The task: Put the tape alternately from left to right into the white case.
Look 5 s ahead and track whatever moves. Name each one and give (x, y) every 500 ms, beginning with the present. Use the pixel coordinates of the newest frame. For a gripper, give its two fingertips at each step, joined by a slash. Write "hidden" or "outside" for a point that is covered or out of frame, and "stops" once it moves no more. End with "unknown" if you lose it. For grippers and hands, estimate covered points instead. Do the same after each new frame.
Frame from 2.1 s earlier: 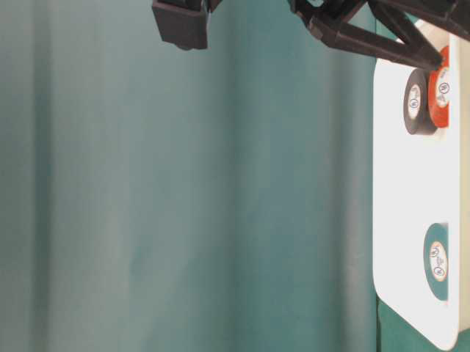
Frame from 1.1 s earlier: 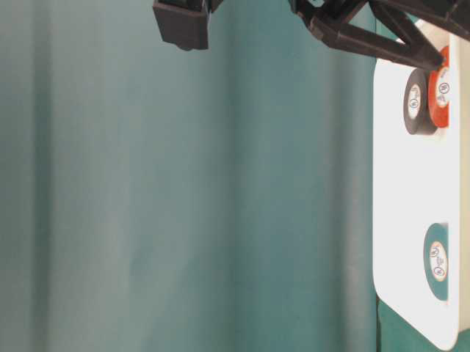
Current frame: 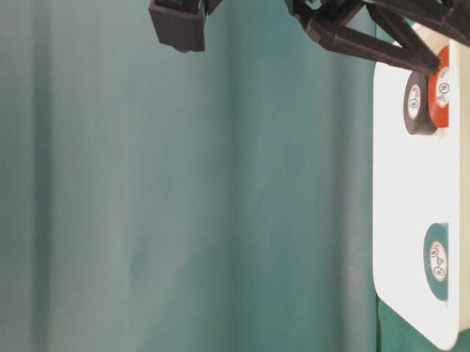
yellow tape roll: hidden (399, 336) (370, 249) (393, 191) (414, 179) (418, 181) (426, 178) (435, 175) (443, 172) stops
left gripper: outside (391, 346)/(387, 332) (363, 252)/(358, 242) (388, 191)/(380, 185) (411, 177)/(403, 174) (418, 178)/(408, 176) (411, 187)/(392, 184) (400, 198)/(373, 195) (398, 222)/(362, 215) (428, 300)/(389, 277) (446, 348)/(405, 314)

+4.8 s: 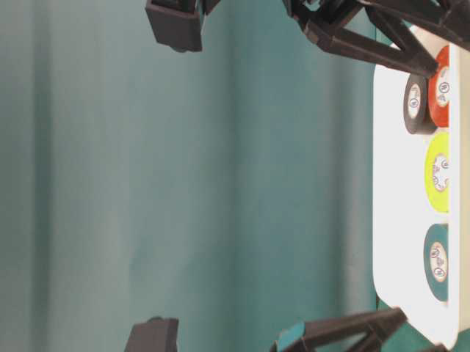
right gripper: (436, 71)/(469, 50) (436, 71)/(469, 50) (436, 71)/(469, 50) (448, 60)/(469, 31) outside outside outside outside outside outside outside

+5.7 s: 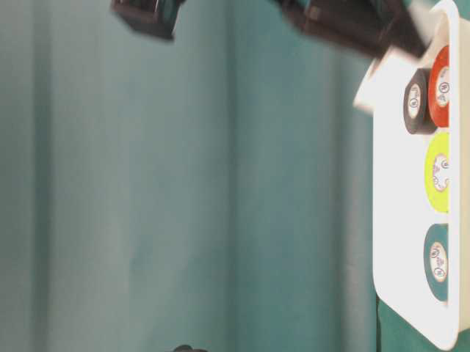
white tape roll: (397, 62) (378, 146) (355, 202) (370, 218) (379, 237) (382, 237) (407, 251) (414, 256) stops
right gripper: (407, 60)/(423, 53) (392, 152)/(402, 152) (371, 213)/(378, 215) (385, 229)/(392, 232) (394, 249)/(401, 252) (396, 248)/(403, 250) (395, 248)/(409, 253) (394, 248)/(413, 254) (385, 235)/(416, 242) (406, 199)/(431, 196) (435, 160)/(449, 143)

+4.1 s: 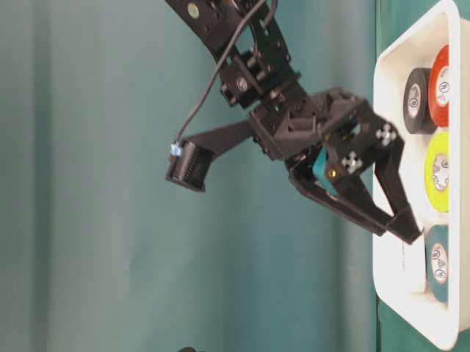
right gripper: (383, 232)/(417, 239) (412, 192)/(435, 186) (441, 152)/(452, 134) (469, 112)/(469, 81) (469, 112)/(469, 81) (469, 106)/(469, 72) stops

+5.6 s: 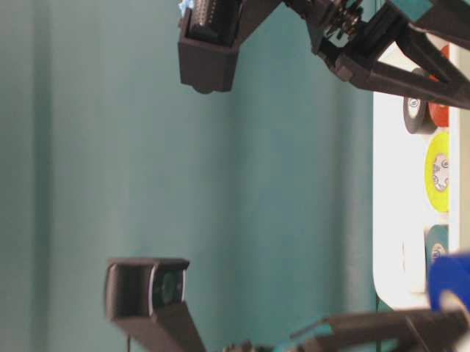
blue tape roll: (464, 312) (426, 256) (387, 201) (383, 174) (377, 169) (410, 166) (416, 167) stops
left gripper: (467, 321)/(454, 313) (424, 261)/(414, 257) (381, 201)/(375, 200) (378, 174)/(373, 174) (372, 169)/(368, 169) (380, 168)/(364, 172) (393, 182)/(367, 183) (407, 206)/(371, 200) (432, 245)/(387, 226) (468, 295)/(420, 263) (459, 317)/(407, 281)
right gripper: (469, 104)/(469, 70) (469, 104)/(469, 70) (469, 104)/(469, 70) (469, 105)/(469, 72) (469, 108)/(469, 75) (469, 108)/(469, 75) (469, 108)/(469, 76) (469, 109)/(469, 77) (469, 111)/(469, 79) (469, 113)/(469, 83) (461, 111)/(469, 82)

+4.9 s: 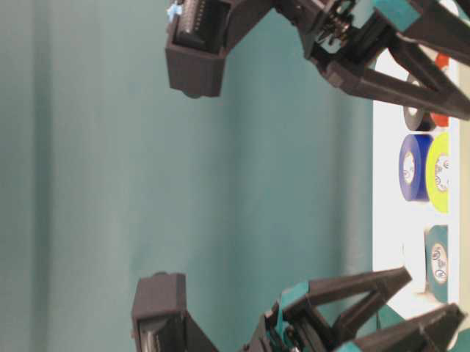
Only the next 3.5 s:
left gripper: (463, 310)/(410, 274) (438, 347)/(393, 308) (413, 351)/(367, 340) outside outside outside outside outside
right gripper: (469, 115)/(469, 85) (422, 93)/(468, 67) (391, 74)/(436, 43) (360, 46)/(404, 19) (336, 23)/(378, 0) outside outside outside

